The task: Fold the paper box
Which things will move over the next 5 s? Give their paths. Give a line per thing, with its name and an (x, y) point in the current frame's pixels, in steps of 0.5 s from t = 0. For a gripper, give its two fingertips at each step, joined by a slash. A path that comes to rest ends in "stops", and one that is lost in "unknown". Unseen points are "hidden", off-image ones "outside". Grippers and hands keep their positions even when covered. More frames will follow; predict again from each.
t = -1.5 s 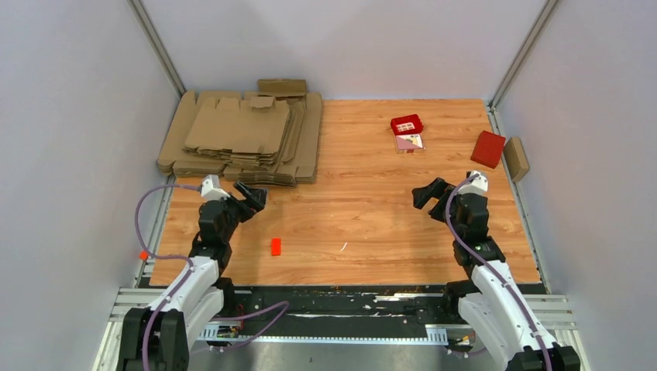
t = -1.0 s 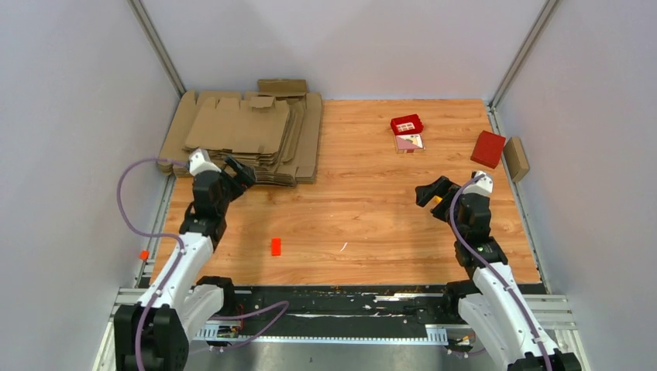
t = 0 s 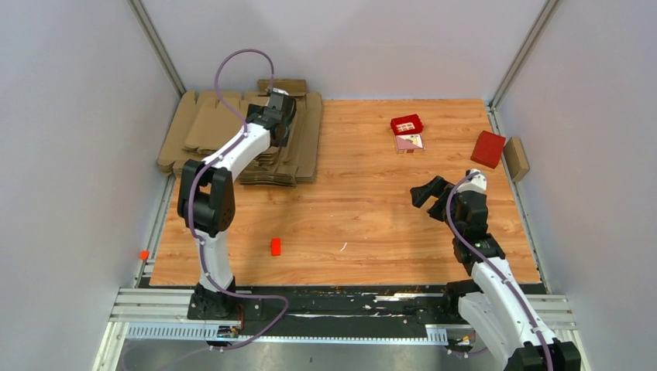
brown cardboard box blank: (237, 126) (239, 126) (240, 126) (266, 129) (330, 165) (364, 231) (364, 244) (364, 244) (365, 243) (362, 231) (356, 210)
robot's left gripper: (247, 134)/(271, 139) (242, 140)/(257, 144) (244, 142)/(244, 142) (249, 134)/(249, 134) (291, 155)/(291, 155) (310, 206)/(327, 216) (305, 211)/(325, 222) (287, 239)/(307, 246) (299, 250)/(309, 254) (307, 236)/(307, 236) (307, 220)/(307, 220)
robot's right gripper: (412, 189)/(436, 200) (411, 188)/(435, 199) (411, 188)/(434, 198) (409, 188)/(432, 198) (403, 190)/(426, 199) (398, 189)/(420, 196) (389, 192)/(413, 198) (387, 200)/(410, 206) (385, 201)/(408, 207) (385, 195)/(408, 200) (393, 188)/(418, 194)

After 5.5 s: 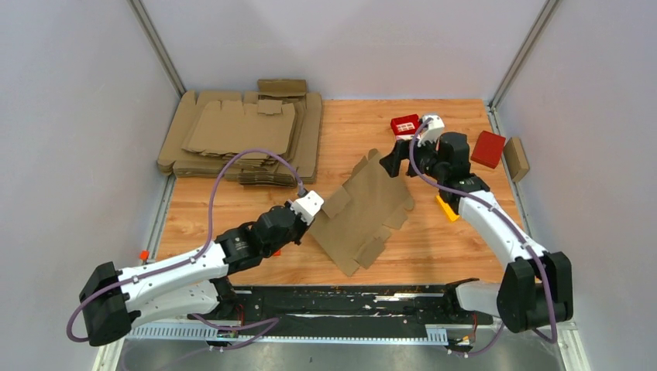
brown cardboard box blank: (361, 211) (351, 200) (351, 200) (350, 202) (349, 203) (352, 200) (359, 194) (364, 190) stops
robot's left gripper: (308, 216)/(308, 216) (303, 212)/(303, 212) (302, 212)/(302, 212) (297, 210)/(297, 210) (296, 209)/(296, 209) (297, 209)/(298, 210) (277, 205)/(301, 213) (302, 196)/(322, 202) (318, 197)/(330, 200) (331, 194)/(331, 194) (327, 192)/(327, 192)
robot's right gripper: (382, 160)/(407, 155) (381, 166)/(398, 164) (370, 150)/(382, 150) (366, 170)/(373, 168) (367, 171)/(373, 168) (380, 175)/(381, 174) (402, 184)/(404, 184) (403, 185)/(405, 185) (402, 187)/(404, 186) (400, 187)/(401, 187) (397, 190)/(401, 189)

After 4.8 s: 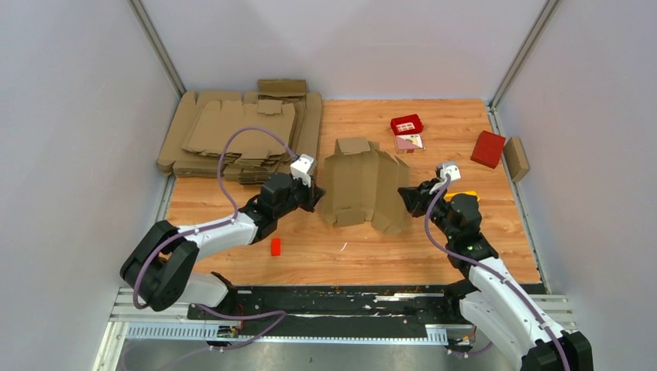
robot's left gripper: (325, 191)/(325, 191) (328, 193)/(328, 193) (329, 195)/(329, 195) (321, 194)/(329, 199) (324, 198)/(333, 203) (322, 199)/(338, 208) (326, 201)/(344, 212) (330, 208)/(347, 221) (331, 211)/(347, 224) (333, 210)/(347, 221) (333, 213)/(342, 219)
robot's right gripper: (399, 188)/(402, 187) (390, 193)/(406, 190) (393, 195)/(396, 194) (386, 197)/(389, 196) (378, 199)/(383, 196) (376, 197)/(382, 195) (377, 197)/(384, 194) (376, 197)/(384, 194) (378, 203)/(383, 201) (377, 211)/(380, 210) (377, 211)/(380, 209)

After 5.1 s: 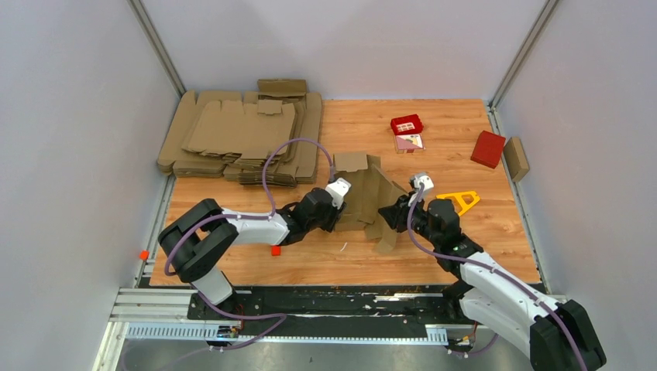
brown cardboard box blank: (366, 197) (365, 194) (359, 181) (360, 184) (360, 185) (358, 189) stops
robot's left gripper: (333, 212)/(340, 217) (333, 209)/(334, 210) (332, 198)/(333, 198) (333, 197)/(339, 201) (329, 194)/(347, 205) (325, 185)/(344, 195) (315, 189)/(330, 195) (319, 194)/(319, 194) (318, 187)/(318, 187) (316, 195)/(331, 200) (322, 198)/(336, 203)
robot's right gripper: (378, 210)/(382, 209) (375, 206)/(378, 205) (364, 194)/(367, 193) (372, 201)/(375, 200) (371, 205)/(375, 203) (370, 208)/(373, 206) (369, 209)/(373, 207) (366, 213)/(369, 210) (364, 217)/(367, 214) stops

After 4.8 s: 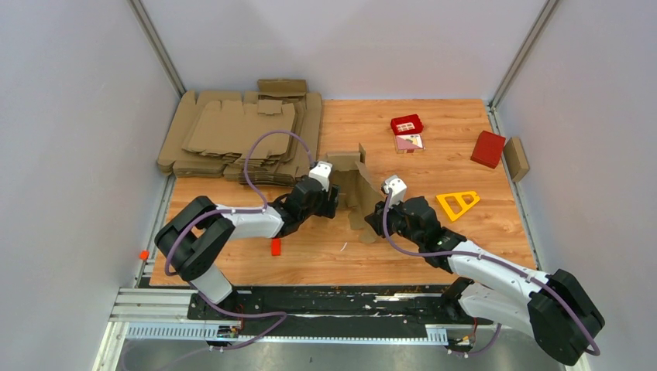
robot's left gripper: (319, 196)/(337, 202) (326, 200)/(339, 206) (326, 200)/(343, 207) (330, 203)/(347, 210) (334, 204)/(351, 215) (336, 201)/(354, 215) (338, 195)/(355, 210) (338, 193)/(354, 209) (337, 193)/(354, 208) (338, 196)/(351, 207) (343, 196)/(351, 203)

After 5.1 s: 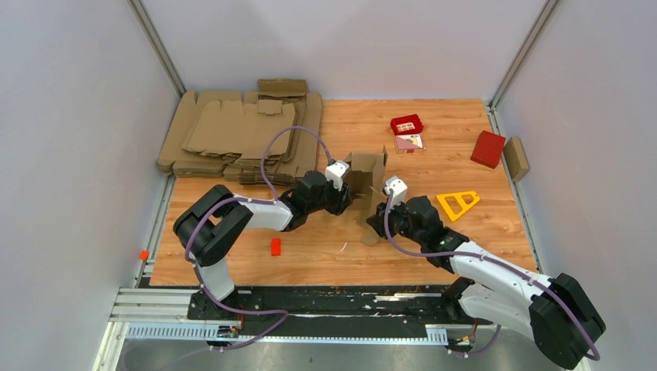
brown cardboard box blank: (366, 190) (366, 189) (362, 188) stops
robot's left gripper: (345, 197)/(352, 202) (341, 194)/(351, 200) (335, 194)/(355, 205) (329, 185)/(350, 199) (320, 170)/(342, 184) (323, 172)/(343, 186) (325, 171)/(344, 184) (317, 167)/(336, 178) (329, 173)/(341, 182) (328, 190)/(343, 200) (327, 192)/(344, 205)

